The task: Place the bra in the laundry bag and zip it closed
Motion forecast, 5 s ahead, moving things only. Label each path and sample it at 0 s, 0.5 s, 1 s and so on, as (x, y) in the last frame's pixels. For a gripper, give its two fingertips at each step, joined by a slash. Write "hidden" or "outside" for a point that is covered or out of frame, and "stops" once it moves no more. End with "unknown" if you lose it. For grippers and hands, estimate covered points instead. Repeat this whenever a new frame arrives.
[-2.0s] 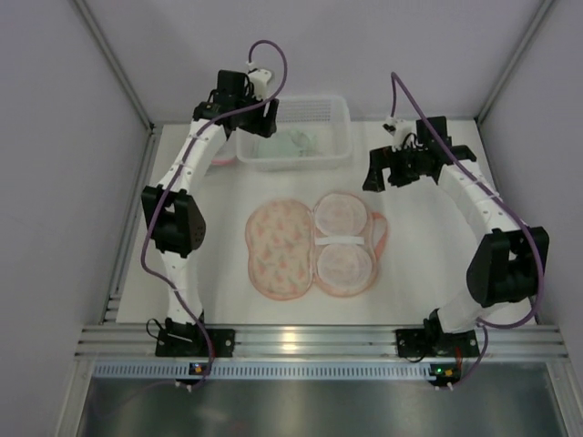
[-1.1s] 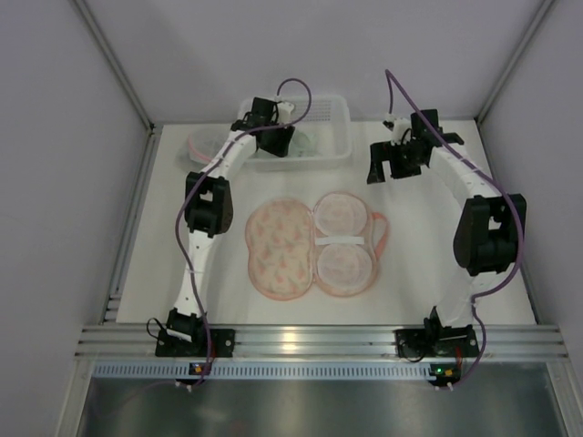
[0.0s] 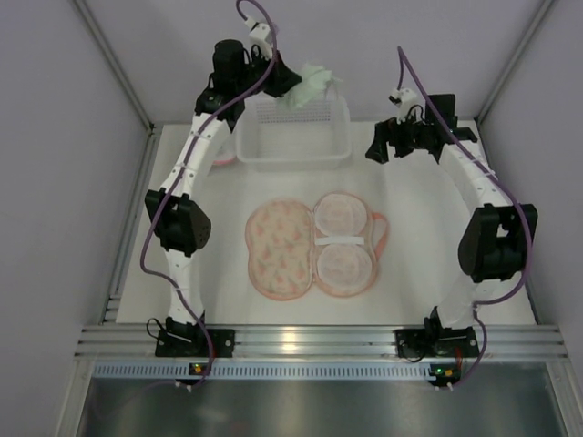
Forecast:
pale green bra: (308, 87) (323, 128) (334, 148) (339, 155) (350, 164) (347, 177) (344, 170) (344, 160) (346, 177) (346, 162) (341, 219)
robot's left gripper: (300, 78)/(300, 78) (322, 112)/(322, 112) (339, 133)/(339, 133) (343, 143)/(345, 143) (310, 120)/(320, 122) (320, 137)/(328, 148) (340, 143)/(348, 155) (343, 136)/(343, 136) (344, 146)/(344, 146) (343, 141)/(344, 142) (336, 211)/(336, 211)
robot's right gripper: (367, 154)/(389, 143) (363, 142)/(380, 106) (347, 167)/(349, 135) (346, 147)/(346, 147) (351, 151)/(351, 151) (354, 151)/(354, 151) (355, 145)/(355, 145) (356, 134)/(356, 134) (356, 147)/(356, 147) (356, 140)/(356, 140) (350, 212)/(350, 212)

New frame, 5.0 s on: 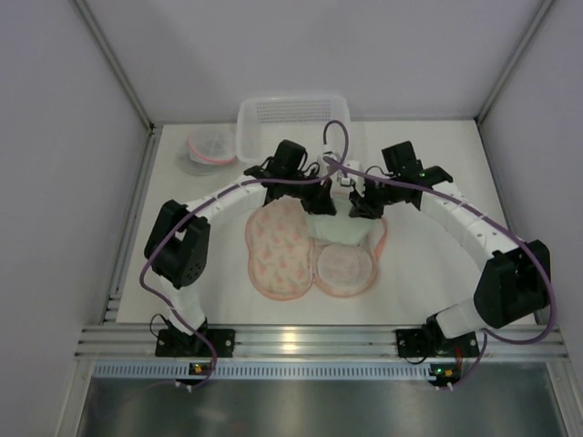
pale green bra: (341, 223) (329, 235) (326, 238) (325, 247) (324, 248) (316, 262) stops
peach floral laundry bag: (313, 246) (309, 259) (307, 264) stops
robot's left gripper: (335, 212)/(335, 212) (324, 232)/(324, 233) (317, 240)/(318, 255) (310, 263)/(305, 281) (295, 244)/(298, 262) (272, 226)/(282, 246) (261, 237)/(272, 253) (257, 238)/(268, 252) (264, 236)/(275, 250) (303, 238)/(311, 256) (309, 253)/(309, 253)
robot's right gripper: (350, 214)/(350, 212) (353, 229)/(358, 211) (354, 199)/(362, 193) (337, 210)/(344, 202) (329, 222)/(334, 215) (330, 229)/(336, 220) (333, 226)/(333, 226) (340, 215)/(340, 213) (339, 235)/(344, 227) (343, 217)/(349, 211) (357, 208)/(365, 204)

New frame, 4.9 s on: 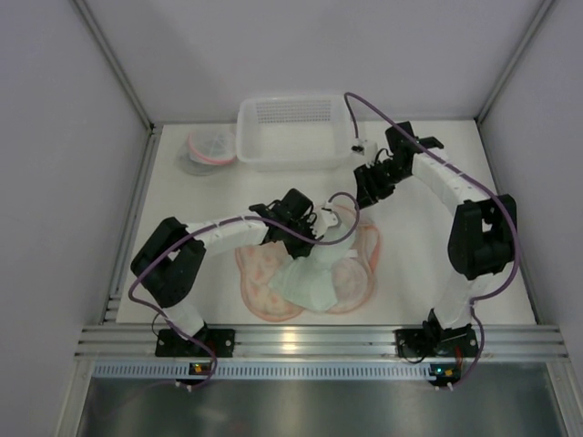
pale green bra: (315, 263) (320, 252) (323, 243) (330, 231) (340, 211) (339, 230) (337, 237) (338, 254) (339, 261) (338, 259) (337, 256)
robot's left gripper: (308, 254)/(309, 254) (321, 228)/(321, 228) (332, 214)/(332, 214) (339, 193)/(339, 193) (345, 178)/(345, 178) (348, 186)/(348, 186) (345, 205)/(345, 205) (333, 234)/(335, 236) (322, 220)/(328, 225) (326, 223)/(328, 223) (329, 227)/(330, 227)
robot's right gripper: (356, 208)/(364, 204) (359, 212)/(367, 208) (362, 219)/(369, 215) (370, 217)/(377, 215) (372, 216)/(379, 213) (372, 215)/(379, 213) (372, 216)/(379, 214) (371, 217)/(378, 215) (371, 233)/(377, 231) (374, 247)/(379, 246) (380, 240)/(384, 239)

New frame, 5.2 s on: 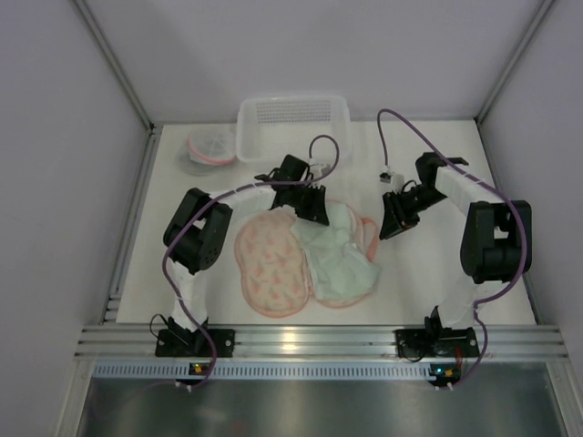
robot's left gripper: (328, 223)/(329, 223) (335, 232)/(336, 233) (341, 271)/(342, 272) (340, 269)/(342, 270) (353, 265)/(355, 266) (347, 256)/(354, 260) (288, 202)/(299, 204) (295, 199)/(307, 202) (303, 205)/(313, 209) (311, 202)/(311, 202) (318, 200)/(318, 200)
robot's right gripper: (381, 238)/(385, 237) (381, 238)/(385, 237) (384, 241)/(388, 240) (384, 249)/(391, 248) (383, 252)/(390, 251) (381, 254)/(389, 254) (373, 255)/(380, 255) (369, 258)/(369, 258) (366, 259)/(366, 259) (364, 259)/(364, 259) (361, 262)/(361, 262)

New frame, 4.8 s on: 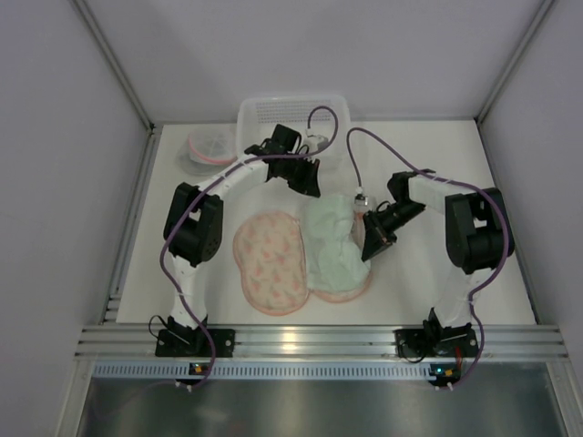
robot's left gripper: (319, 195)/(319, 195) (310, 207)/(317, 212) (330, 240)/(335, 251) (330, 246)/(330, 246) (334, 236)/(334, 237) (323, 216)/(332, 231) (330, 229)/(330, 229) (338, 223)/(338, 223) (292, 213)/(304, 222) (232, 252)/(244, 256) (244, 233)/(250, 234)
robot's right gripper: (362, 260)/(362, 260) (361, 265)/(364, 265) (367, 242)/(374, 242) (367, 241)/(375, 241) (367, 241)/(375, 241) (366, 241)/(376, 241) stops

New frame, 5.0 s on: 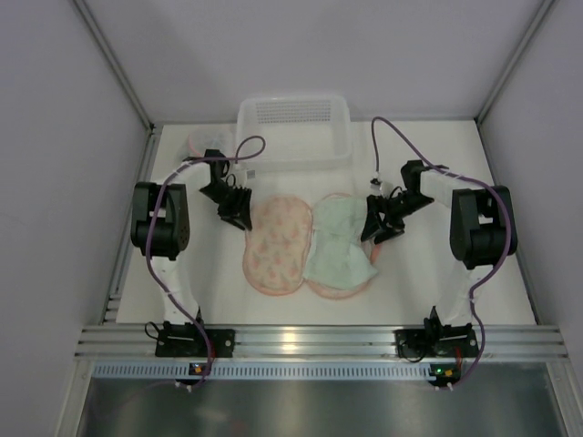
pale green bra: (339, 244) (340, 244) (342, 244) (346, 244) (347, 244) (346, 244) (345, 248) (339, 269) stops
peach floral laundry bag: (311, 246) (312, 245) (319, 244) (331, 243) (340, 243) (341, 243) (340, 247) (334, 267) stops
robot's left gripper: (245, 228)/(252, 229) (244, 231)/(253, 231) (255, 235)/(255, 235) (279, 208)/(279, 208) (364, 239)/(364, 240) (347, 241)/(353, 251) (291, 218)/(301, 224) (278, 239)/(286, 246) (282, 262)/(287, 268) (293, 258)/(294, 259) (289, 265)/(293, 269)
robot's right gripper: (362, 240)/(374, 242) (365, 239)/(377, 241) (370, 235)/(383, 236) (378, 232)/(391, 235) (395, 230)/(407, 233) (395, 197)/(407, 200) (360, 192)/(370, 191) (372, 237)/(377, 237) (389, 213)/(400, 211) (390, 209)/(401, 208) (393, 208)/(405, 207)

